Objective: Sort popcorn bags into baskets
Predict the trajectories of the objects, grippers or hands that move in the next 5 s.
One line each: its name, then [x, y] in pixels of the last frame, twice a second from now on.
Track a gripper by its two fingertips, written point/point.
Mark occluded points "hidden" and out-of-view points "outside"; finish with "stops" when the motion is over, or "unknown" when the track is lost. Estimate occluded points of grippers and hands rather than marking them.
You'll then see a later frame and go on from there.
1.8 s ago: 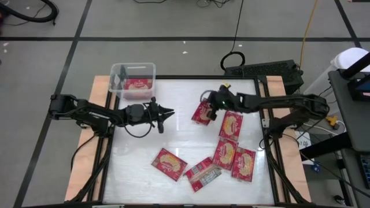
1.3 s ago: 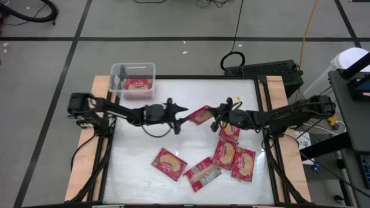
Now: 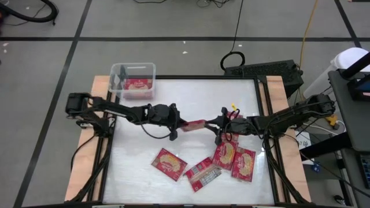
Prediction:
red popcorn bag: [194, 125] [191, 129] [188, 132] [188, 132] [188, 132] [188, 132] [182, 127] [165, 102] [146, 78] [134, 77] [136, 81]
robot's left gripper: [188, 124]/[188, 124] [183, 128]/[183, 129] [183, 131]/[183, 132] [184, 126]/[184, 132] [188, 127]/[188, 135] [188, 130]/[188, 133] [180, 128]/[180, 129] [160, 102]/[160, 103] [143, 73]/[143, 74] [134, 77]/[134, 78] [134, 81]/[134, 81]
robot's right gripper: [204, 126]/[205, 123] [197, 132]/[199, 125] [194, 134]/[194, 131] [194, 133]/[194, 132] [194, 133]/[194, 132] [195, 134]/[195, 133] [193, 130]/[194, 128] [194, 126]/[195, 122] [194, 129]/[195, 126] stops

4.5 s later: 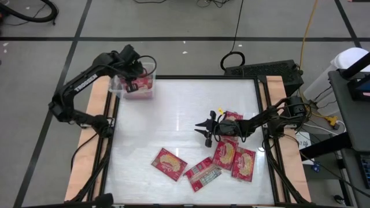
red popcorn bag: [134, 77] [136, 81] [137, 84] stops
red popcorn bag: [231, 125] [231, 125] [231, 125] [231, 125] [231, 125] [231, 125] [231, 125] [229, 125] [226, 124] [223, 122] [211, 125]
robot's left gripper: [134, 77]/[134, 78] [134, 81]/[134, 81] [140, 80]/[140, 80] [155, 96]/[155, 97] [166, 114]/[166, 114] [166, 126]/[166, 127] [168, 130]/[168, 130] [172, 131]/[172, 131] [172, 131]/[172, 131] [173, 130]/[173, 131] [174, 125]/[174, 126]
robot's right gripper: [194, 129]/[195, 126] [194, 129]/[195, 126] [195, 129]/[195, 126] [201, 128]/[202, 125] [211, 132]/[212, 129] [206, 143]/[207, 141] [229, 136]/[231, 135] [235, 134]/[240, 132] [231, 134]/[237, 131] [233, 128]/[233, 128] [222, 126]/[222, 126]

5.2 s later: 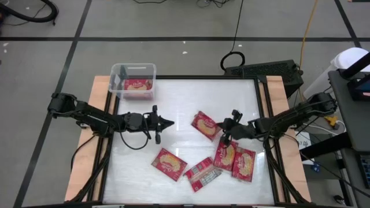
red popcorn bag: [206, 125] [202, 123] [197, 125] [196, 126] [195, 127] [195, 127] [194, 126] [191, 124] [190, 125] [190, 125] [189, 121]
robot's left gripper: [174, 123]/[175, 123] [174, 111]/[175, 117] [182, 109]/[184, 117] [189, 113]/[190, 120] [189, 120]/[188, 123] [184, 124]/[184, 124] [185, 123]/[185, 123] [185, 120]/[186, 121] [188, 112]/[189, 118] [187, 120]/[187, 123] [187, 118]/[187, 118]
robot's right gripper: [217, 124]/[217, 124] [210, 120]/[210, 120] [206, 124]/[206, 124] [203, 125]/[203, 125] [202, 123]/[202, 123] [205, 116]/[206, 114] [201, 122]/[202, 117] [199, 118]/[199, 118] [198, 121]/[198, 121] [197, 121]/[197, 121] [197, 116]/[197, 114]

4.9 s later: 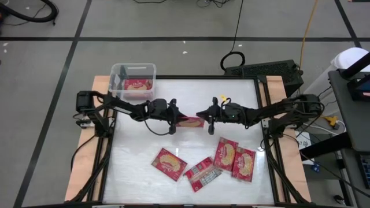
red popcorn bag: [190, 122] [188, 120] [191, 119] [192, 122] [191, 128] [191, 129] [191, 130] [191, 131] [191, 131] [176, 120] [151, 94]
robot's left gripper: [188, 118]/[188, 120] [185, 117]/[185, 117] [186, 113]/[186, 114] [186, 121]/[186, 122] [184, 121]/[184, 128] [183, 123]/[183, 131] [185, 122]/[186, 130] [190, 125]/[191, 132] [190, 130]/[190, 130] [173, 117]/[173, 118] [149, 93]/[149, 94]
robot's right gripper: [196, 115]/[196, 114] [202, 120]/[204, 116] [199, 126]/[200, 120] [195, 127]/[195, 122] [195, 130]/[195, 129] [196, 131]/[196, 131] [196, 132]/[196, 131] [196, 133]/[196, 133] [196, 133]/[196, 132] [196, 123]/[198, 119] [198, 122]/[200, 118]

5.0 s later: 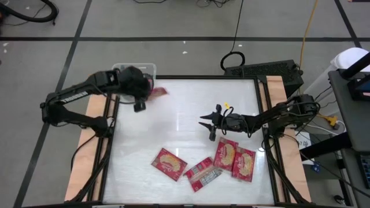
red popcorn bag: [151, 94] [136, 78] [133, 79] [132, 83] [131, 84] [132, 84] hidden [133, 84] stops
robot's left gripper: [149, 93]/[149, 94] [135, 76]/[136, 77] [135, 75]/[135, 76] [133, 82]/[133, 83] [131, 80]/[131, 82] [131, 76]/[133, 79] [154, 91]/[154, 92] [167, 118]/[167, 120] [174, 131]/[174, 132] [174, 131]/[174, 132] [174, 126]/[174, 128]
robot's right gripper: [198, 122]/[200, 118] [198, 128]/[199, 123] [198, 131]/[199, 126] [198, 131]/[199, 126] [198, 131]/[199, 126] [198, 131]/[199, 126] [199, 133]/[199, 128] [197, 145]/[197, 141] [213, 155]/[212, 150] [216, 151]/[212, 143] [220, 149]/[214, 142]

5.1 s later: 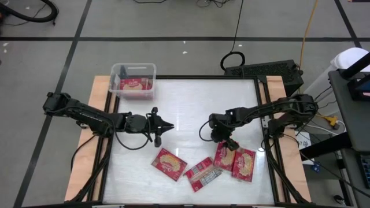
red popcorn bag: [226, 154] [226, 155] [227, 155] [225, 152] [225, 151] [225, 152] [225, 154] [217, 146] [210, 139] [209, 137] [207, 135]
robot's left gripper: [174, 125]/[174, 127] [174, 122]/[174, 124] [174, 123]/[174, 124] [178, 122]/[179, 123] [188, 124]/[188, 126] [187, 124]/[188, 125] [187, 122]/[188, 123] [188, 120]/[188, 121] [188, 119]/[189, 123] [189, 124]/[190, 132] [198, 133]/[198, 137]
robot's right gripper: [220, 149]/[214, 142] [223, 149]/[218, 144] [221, 146]/[221, 146] [221, 137]/[221, 137] [218, 135]/[218, 133] [225, 142]/[222, 138] [228, 144]/[228, 144] [220, 137]/[220, 137] [218, 123]/[218, 123] [213, 125]/[213, 125] [212, 128]/[212, 128]

